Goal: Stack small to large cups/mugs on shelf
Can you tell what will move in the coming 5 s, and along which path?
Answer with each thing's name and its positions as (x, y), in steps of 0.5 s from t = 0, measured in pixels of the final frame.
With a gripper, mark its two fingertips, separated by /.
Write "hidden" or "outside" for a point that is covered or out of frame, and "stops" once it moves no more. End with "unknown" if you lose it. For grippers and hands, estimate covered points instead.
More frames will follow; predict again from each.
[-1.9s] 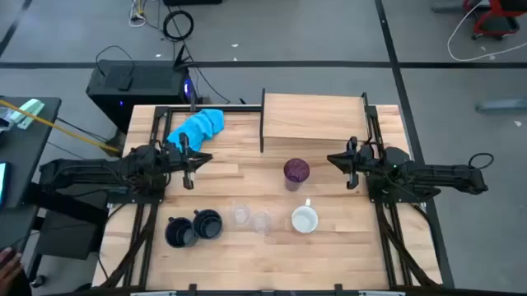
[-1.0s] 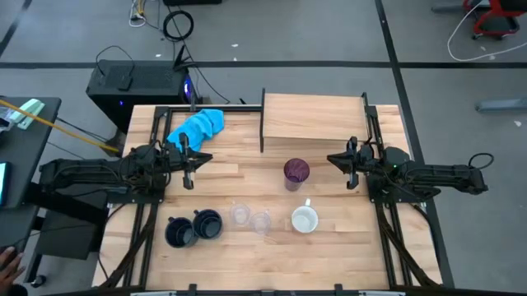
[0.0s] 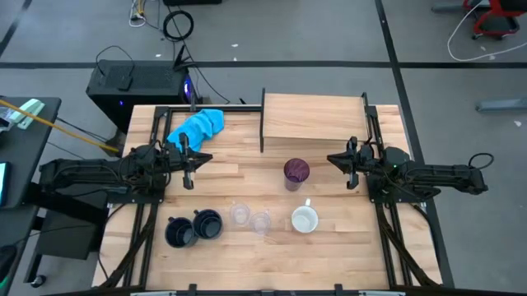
robot's right gripper: (327, 158)/(327, 156) (327, 158)/(327, 156) (327, 157)/(327, 155) (330, 154)/(330, 153) (318, 157)/(318, 156) (307, 160)/(307, 156) (295, 158)/(297, 149) (287, 161)/(288, 152) (284, 158)/(287, 150) (282, 164)/(285, 155) (282, 166)/(285, 157)

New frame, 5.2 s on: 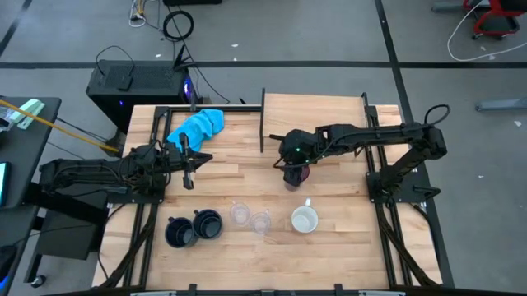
purple plastic tumbler: (296, 174) (296, 174) (296, 174) (296, 174) (296, 174) (296, 174) (296, 174) (292, 173) (288, 172) (284, 163) (281, 149)
robot's right gripper: (282, 170)/(284, 162) (280, 165)/(284, 157) (280, 171)/(283, 162) (286, 179)/(288, 169) (294, 182)/(296, 173) (299, 187)/(300, 178) (299, 188)/(300, 179) (298, 184)/(298, 181) (292, 180)/(292, 180) (279, 171)/(279, 171) (282, 157)/(282, 157)

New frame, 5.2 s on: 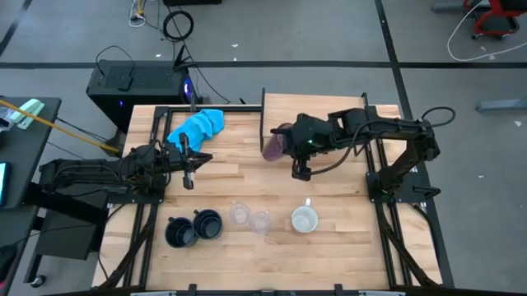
purple plastic tumbler: (279, 143) (291, 123) (297, 113) (301, 115) (304, 115) stops
robot's right gripper: (285, 152)/(285, 151) (293, 133)/(293, 132) (297, 121)/(297, 121) (299, 122)/(299, 122) (301, 123)/(302, 121) (300, 120)/(302, 114) (297, 115)/(301, 105) (303, 118)/(309, 105) (320, 132)/(326, 120) (324, 139)/(331, 128) (324, 130)/(333, 121)

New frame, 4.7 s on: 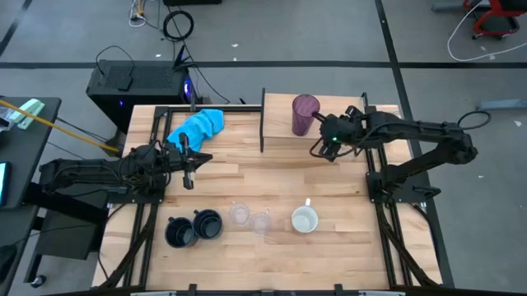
purple plastic tumbler: (306, 115) (306, 115) (306, 115) (301, 114) (295, 114) (290, 114) stops
robot's right gripper: (325, 136)/(332, 126) (321, 129)/(330, 122) (317, 123)/(327, 117) (309, 121)/(318, 115) (302, 122)/(312, 116) (298, 121)/(307, 115) stops

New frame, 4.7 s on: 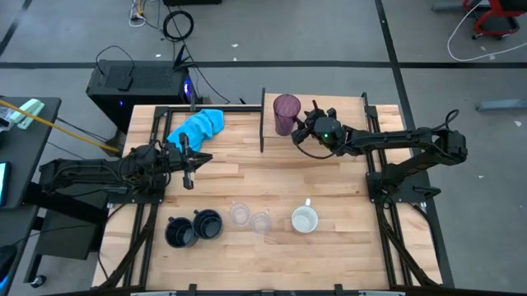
purple plastic tumbler: (287, 114) (287, 114) (285, 114) (282, 113) (279, 111) (277, 112) (275, 112) stops
robot's right gripper: (296, 117)/(305, 112) (295, 118)/(304, 113) (296, 114)/(305, 109) (294, 112)/(303, 108) (287, 108)/(296, 103) (285, 110)/(294, 105) (282, 113)/(290, 108) (281, 115)/(289, 109) (292, 115)/(300, 108) (292, 152)/(297, 143) (289, 178)/(292, 168)

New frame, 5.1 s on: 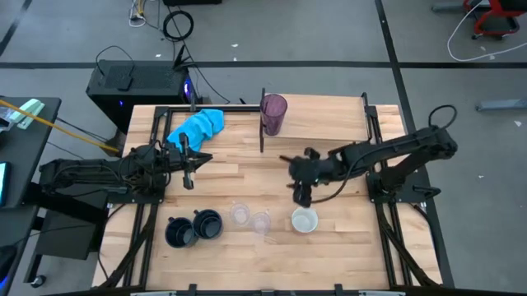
white mug: (305, 218) hidden hidden hidden hidden (297, 207) (296, 197) (294, 187) (294, 183) (297, 179) (299, 163)
robot's right gripper: (288, 187)/(291, 176) (291, 218)/(294, 206) (307, 233)/(306, 222) (315, 235)/(313, 224) (312, 234)/(309, 225) (300, 220)/(299, 215) (292, 207)/(293, 201) (289, 196)/(291, 191) (293, 196)/(293, 193) (301, 192)/(301, 192) (305, 183)/(304, 182)

